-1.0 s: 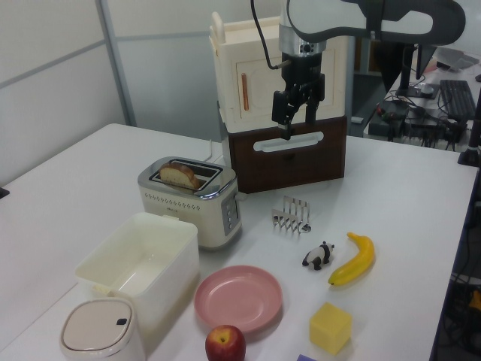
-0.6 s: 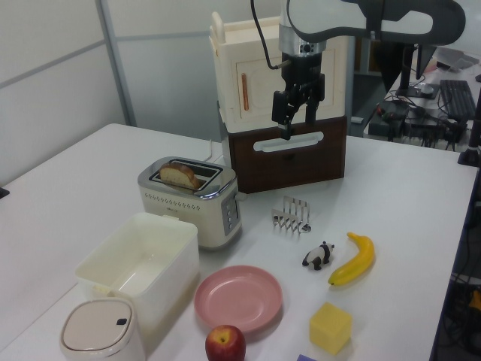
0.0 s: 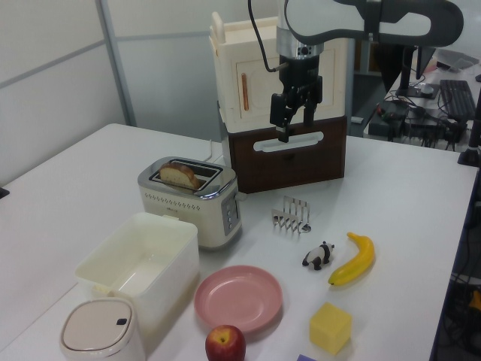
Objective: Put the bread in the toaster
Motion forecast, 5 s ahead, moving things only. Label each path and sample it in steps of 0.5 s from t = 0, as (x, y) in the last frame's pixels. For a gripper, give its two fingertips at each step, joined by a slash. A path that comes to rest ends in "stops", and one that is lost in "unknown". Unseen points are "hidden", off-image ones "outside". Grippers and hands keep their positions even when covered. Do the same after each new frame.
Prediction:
gripper: (308, 125)/(285, 140) (294, 127)/(271, 142) (258, 131)/(236, 146) (240, 132)/(218, 149) (222, 141)/(201, 159) (213, 151)/(194, 171) (212, 151)/(192, 170) (213, 150)/(194, 169) (214, 145)/(193, 163) (221, 139)/(200, 157) (222, 139)/(200, 158)

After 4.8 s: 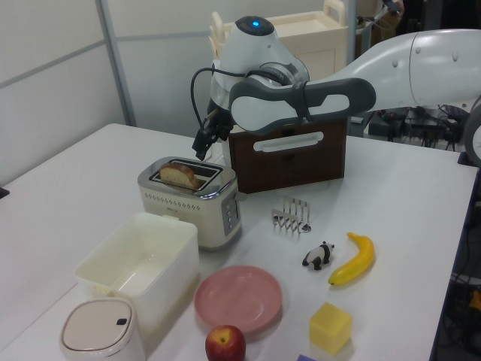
gripper: (222, 139)/(200, 157) (222, 140)/(200, 158) (223, 141)/(202, 159) (225, 143)/(204, 161) (229, 142)/(208, 161) (235, 145)/(214, 164) (258, 132)/(237, 151) (273, 133)/(251, 153) (279, 132)/(257, 153) stops

